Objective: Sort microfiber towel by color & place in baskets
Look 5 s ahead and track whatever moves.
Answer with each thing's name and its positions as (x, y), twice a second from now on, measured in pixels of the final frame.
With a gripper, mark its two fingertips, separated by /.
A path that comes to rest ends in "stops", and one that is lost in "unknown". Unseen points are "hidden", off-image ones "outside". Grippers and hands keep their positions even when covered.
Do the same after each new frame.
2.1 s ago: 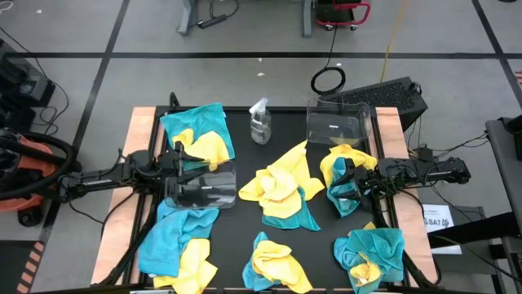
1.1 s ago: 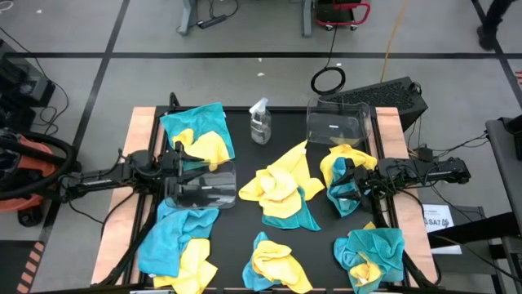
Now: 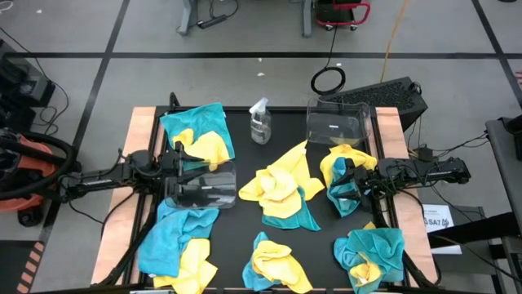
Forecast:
robot's right gripper: (334, 196)/(331, 187) (334, 196)/(331, 187) (334, 196)/(331, 187) (334, 195)/(330, 184) (332, 188)/(331, 177) (356, 185)/(356, 171) (354, 163)/(352, 150) (329, 167)/(328, 154) (331, 180)/(329, 169) (313, 194)/(311, 183) (296, 187)/(295, 175)

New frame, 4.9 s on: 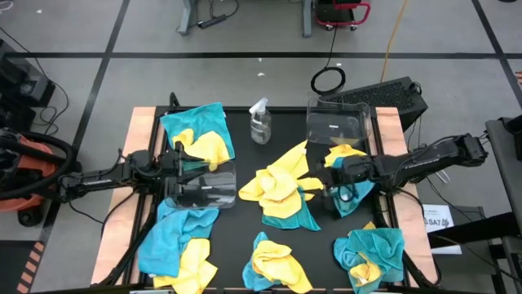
yellow microfiber towel: (278, 192) (278, 192) (278, 192) (278, 192) (278, 192) (278, 192) (278, 191) (277, 191) (276, 178) (283, 143) (300, 115)
robot's right gripper: (298, 190)/(297, 179) (294, 181)/(293, 168) (294, 171)/(293, 158) (302, 183)/(301, 172) (299, 188)/(298, 178) (290, 193)/(291, 183) (285, 191)/(285, 187) (279, 189)/(279, 188) (272, 172)/(272, 172) (289, 123)/(289, 123) (310, 98)/(310, 98)

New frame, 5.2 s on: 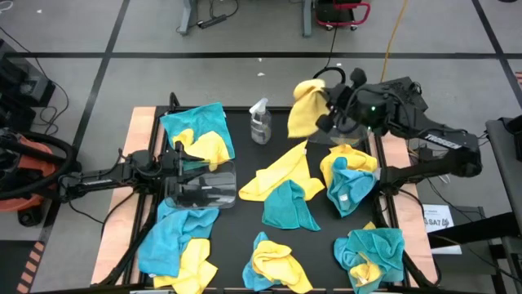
yellow microfiber towel: (308, 109) (328, 96) (341, 102) (342, 115) (337, 125) (332, 129) stops
robot's right gripper: (319, 88)/(319, 88) (342, 73)/(342, 73) (351, 79)/(351, 79) (347, 88)/(347, 88) (341, 108)/(341, 108) (336, 122)/(336, 122) (334, 129)/(334, 129) (330, 131)/(330, 131) (330, 131)/(336, 126) (337, 127)/(343, 121) (339, 122)/(345, 116)

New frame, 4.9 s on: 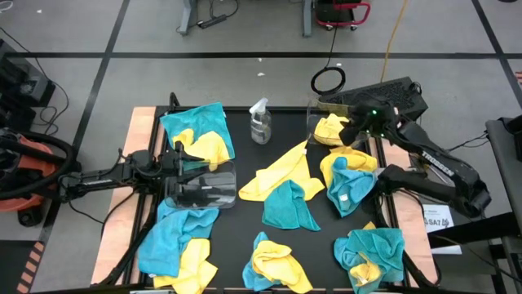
robot's right gripper: (340, 122)/(347, 116) (338, 116)/(344, 109) (330, 128)/(333, 119) (318, 138)/(320, 128) (305, 143)/(306, 134) (297, 142)/(299, 134) (291, 161)/(291, 152) (288, 170)/(288, 160) (284, 176)/(283, 163) (279, 177)/(279, 164) (274, 179)/(275, 166)

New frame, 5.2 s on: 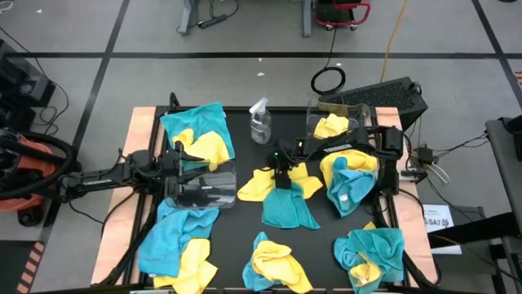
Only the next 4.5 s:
yellow microfiber towel: (281, 178) (280, 178) (274, 176) (271, 169) (273, 146) (295, 120) (323, 107) (339, 105) (337, 118) (334, 125)
teal microfiber towel: (288, 207) (288, 207) (285, 199) (285, 198) stops
robot's right gripper: (274, 179)/(274, 168) (274, 178)/(274, 177) (266, 170)/(266, 170) (265, 158)/(265, 158) (278, 130)/(278, 130) (309, 97)/(309, 97) (341, 83)/(341, 83) (351, 89)/(351, 89) (344, 105)/(344, 105) (337, 124)/(337, 124)

